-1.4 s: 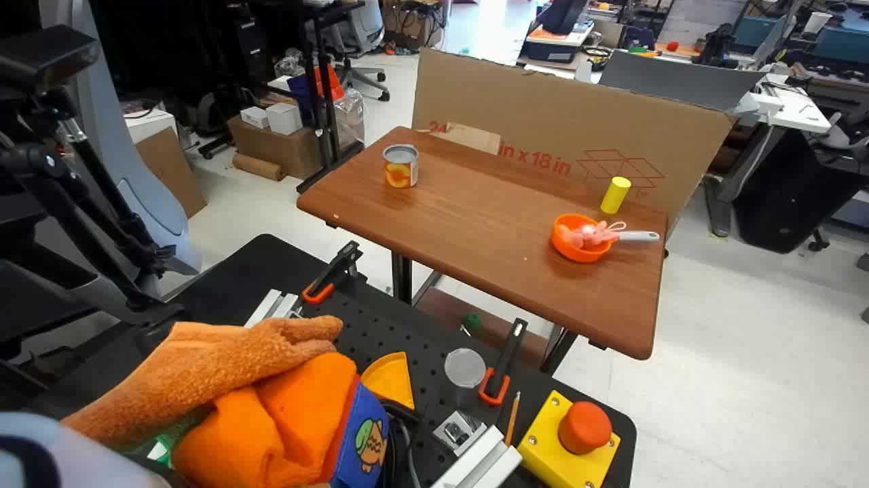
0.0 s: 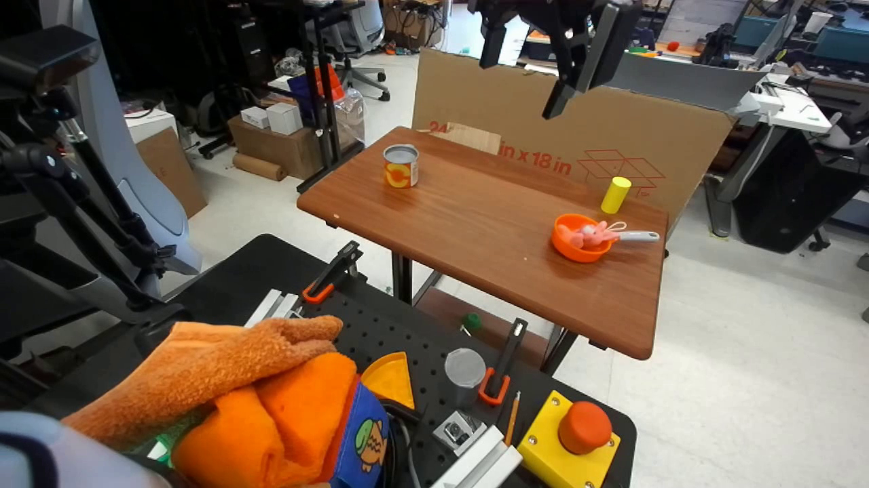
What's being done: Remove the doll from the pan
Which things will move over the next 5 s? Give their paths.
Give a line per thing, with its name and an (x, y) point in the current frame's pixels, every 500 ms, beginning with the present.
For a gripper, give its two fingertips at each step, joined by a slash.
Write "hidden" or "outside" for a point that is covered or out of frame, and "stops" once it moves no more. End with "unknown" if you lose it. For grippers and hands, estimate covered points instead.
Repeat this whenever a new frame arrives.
pink plush doll: (588, 236) (588, 236) (588, 236) (588, 236) (588, 236) (588, 236) (594, 242) (597, 245) (554, 212) (478, 153) (449, 108)
gripper: (548, 112)/(489, 67) (580, 121)/(534, 81) (627, 179)/(581, 146) (650, 222)/(602, 193) (631, 244)/(587, 216) (623, 248)/(581, 220) (617, 252)/(591, 235) (611, 250)/(600, 243) (592, 225)/(581, 218) (508, 172)/(499, 164) (462, 110)/(457, 101)

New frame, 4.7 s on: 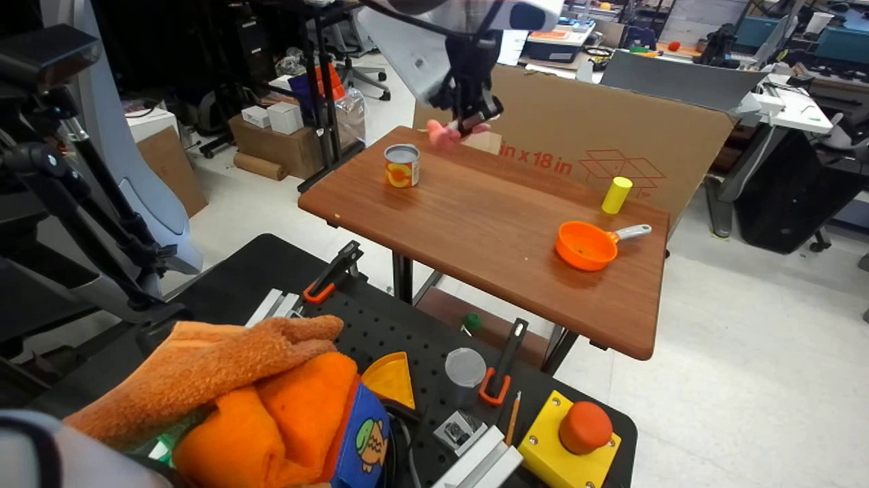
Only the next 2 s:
pink plush doll: (452, 133) (471, 118) (515, 151) (515, 177) (500, 174)
gripper: (467, 139)/(460, 130) (483, 116)/(478, 107) (530, 165)/(526, 157) (513, 181)/(505, 166) (497, 134)/(480, 105)

